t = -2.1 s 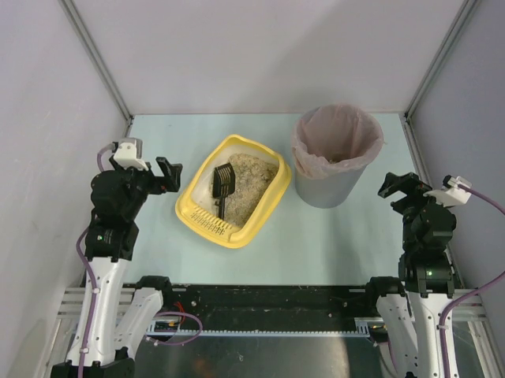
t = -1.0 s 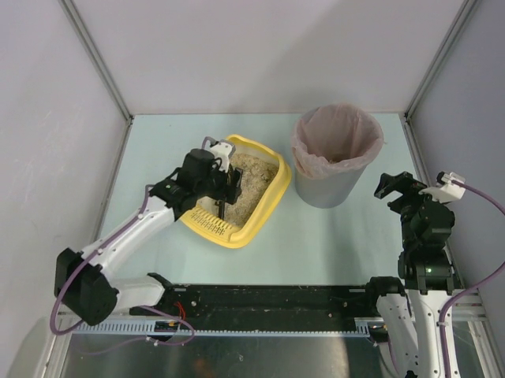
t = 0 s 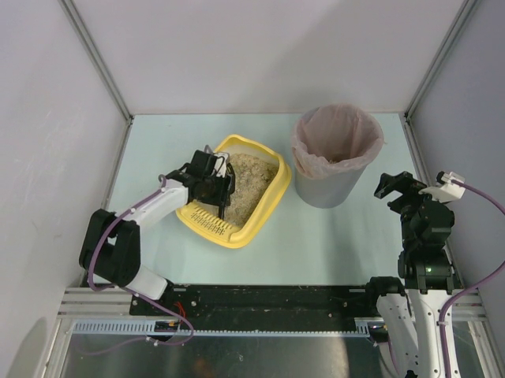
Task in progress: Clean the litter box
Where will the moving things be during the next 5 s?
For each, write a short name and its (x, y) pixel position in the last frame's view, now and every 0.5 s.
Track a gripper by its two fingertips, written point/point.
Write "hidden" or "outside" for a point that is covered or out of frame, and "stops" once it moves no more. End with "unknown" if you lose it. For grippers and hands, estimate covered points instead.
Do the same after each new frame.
black slotted litter scoop: (223, 187) (223, 187) (225, 187) (230, 186) (235, 182) (233, 169) (231, 159) (237, 172) (241, 177) (242, 179) (252, 174)
robot's left gripper: (216, 201)/(230, 204) (214, 203)/(225, 205) (217, 208)/(225, 209) (218, 207)/(226, 208) (225, 202)/(225, 202) (225, 188)/(225, 188) (222, 179)/(222, 179) (226, 193)/(226, 193) (230, 198)/(230, 198) (231, 200)/(231, 200) (217, 186)/(236, 202)
robot's right gripper: (385, 174)/(412, 188) (386, 174)/(412, 187) (386, 174)/(412, 187) (384, 175)/(410, 187) (381, 175)/(407, 186) (376, 166)/(401, 174) (339, 139)/(363, 137) (249, 161)/(271, 148) (249, 154)/(265, 144) (251, 157)/(258, 153) (265, 160)/(265, 160)

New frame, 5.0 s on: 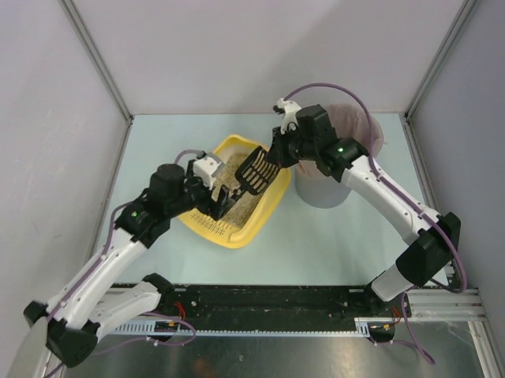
black slotted litter scoop: (253, 174) (249, 159) (245, 163) (241, 164) (236, 164) (227, 169) (213, 177) (216, 193) (219, 196) (222, 196) (223, 194)
robot's left gripper: (214, 184)/(233, 200) (203, 173)/(224, 198) (203, 175)/(222, 203) (207, 176)/(221, 198) (209, 178)/(214, 184) (206, 176)/(211, 180) (201, 178)/(205, 180) (204, 187)/(209, 189) (207, 188)/(211, 190) (211, 189)/(215, 191) (212, 188)/(216, 190)
robot's right gripper: (266, 158)/(266, 158) (268, 143)/(268, 143) (262, 145)/(262, 145) (254, 148)/(254, 148) (254, 149)/(254, 149) (268, 145)/(282, 141) (321, 139)/(344, 136) (326, 144)/(350, 143) stops

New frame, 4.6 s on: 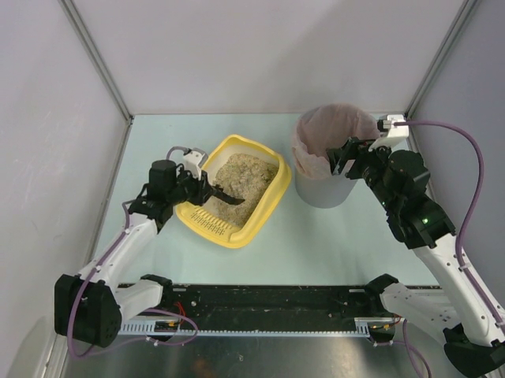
black slotted litter scoop: (223, 195) (223, 194) (222, 195) (221, 195) (220, 193) (219, 183) (220, 178) (218, 174) (218, 172) stops
beige litter clump: hidden hidden hidden hidden hidden (224, 172) (224, 167) (223, 163) (222, 160) stops
robot's left gripper: (211, 188)/(216, 190) (213, 187)/(218, 189) (214, 189)/(219, 191) (208, 195)/(213, 197) (205, 196)/(210, 198) (202, 192)/(207, 195) (202, 190)/(207, 193) (200, 187)/(205, 190) (199, 187)/(204, 190) (197, 186)/(202, 188) (195, 185)/(200, 187)
robot's right gripper: (330, 148)/(355, 146) (326, 148)/(349, 145) (321, 151)/(343, 146) (323, 149)/(346, 146) (329, 149)/(352, 147) (334, 150)/(358, 149) (338, 152)/(362, 153) (343, 153)/(368, 154) (346, 155)/(371, 156) stops

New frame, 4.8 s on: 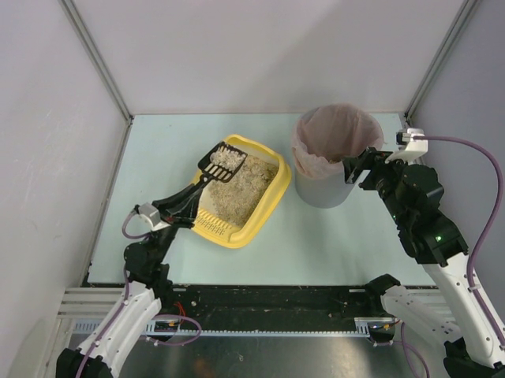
black slotted litter scoop: (216, 169) (217, 171) (218, 174) (216, 176) (217, 178) (218, 181) (221, 181) (226, 176) (231, 167) stops
beige litter clump: (220, 158) (220, 161) (220, 165) (216, 168) (218, 170) (220, 173) (224, 174) (229, 169) (235, 161) stops
robot's left gripper: (195, 185)/(200, 188) (194, 185)/(199, 187) (196, 187)/(200, 189) (195, 189)/(200, 191) (194, 191)/(199, 193) (196, 191)/(200, 193) (201, 195)/(205, 197) (205, 181)/(209, 183) (207, 168)/(211, 171) (207, 171)/(211, 174) (206, 175)/(210, 179)
robot's right gripper: (347, 157)/(372, 158) (348, 156)/(374, 158) (348, 157)/(373, 158) (349, 158)/(374, 159) (350, 159)/(375, 161) (350, 160)/(375, 162) (350, 161)/(375, 163) (353, 161)/(378, 163) (364, 152)/(391, 159) (383, 142)/(404, 151) (372, 137)/(386, 144)

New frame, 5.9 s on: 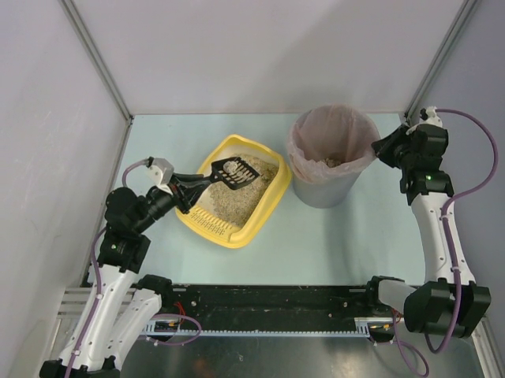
black slotted litter scoop: (228, 174) (230, 175) (235, 175) (238, 158) (251, 145) (263, 134) (266, 133) (267, 131) (294, 130) (304, 125) (306, 127)
gray bin with pink liner: (331, 155) (337, 158) (341, 159) (339, 160) (340, 160) (341, 161) (337, 161) (327, 161) stops
beige litter clump: (230, 167) (233, 168) (238, 166) (241, 148) (256, 136) (269, 125) (271, 124) (271, 121) (298, 123) (310, 119) (324, 150)
robot's left gripper: (205, 177)/(209, 180) (207, 178)/(212, 182) (211, 176)/(215, 181) (209, 163)/(214, 168) (219, 145)/(223, 149) (237, 134)/(241, 139) (235, 134)/(239, 139) (237, 132)/(241, 138) (275, 126)/(278, 132) (289, 122)/(291, 129) (300, 132)/(301, 139)
robot's right gripper: (374, 144)/(377, 145) (380, 151)/(381, 153) (382, 158)/(384, 160) (377, 157)/(382, 164) (390, 145)/(408, 162) (412, 144)/(425, 164) (365, 154)/(376, 168) (354, 160)/(367, 173) (353, 171)/(366, 183) (353, 176)/(367, 188) (359, 171)/(373, 183)

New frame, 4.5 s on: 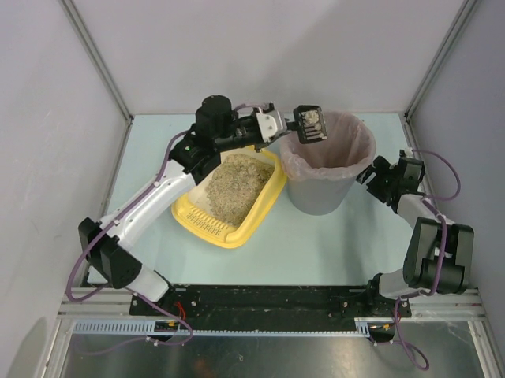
black slotted litter scoop: (305, 124) (306, 126) (307, 119) (284, 113) (238, 123) (229, 157) (221, 191) stops
beige litter clump: (311, 118) (323, 152) (320, 166) stops
robot's left gripper: (290, 123)/(292, 130) (301, 132)/(302, 139) (299, 126)/(300, 133) (280, 115)/(284, 122) (202, 137)/(208, 141) (208, 172)/(213, 175) (207, 183)/(212, 185) (208, 185)/(212, 187) (211, 186)/(216, 188) stops
robot's right gripper: (354, 175)/(368, 187) (359, 172)/(373, 184) (361, 174)/(376, 186) (381, 174)/(394, 187) (386, 173)/(397, 186) (395, 155)/(409, 168) (386, 155)/(403, 168) (376, 164)/(393, 176) (374, 163)/(391, 175) stops

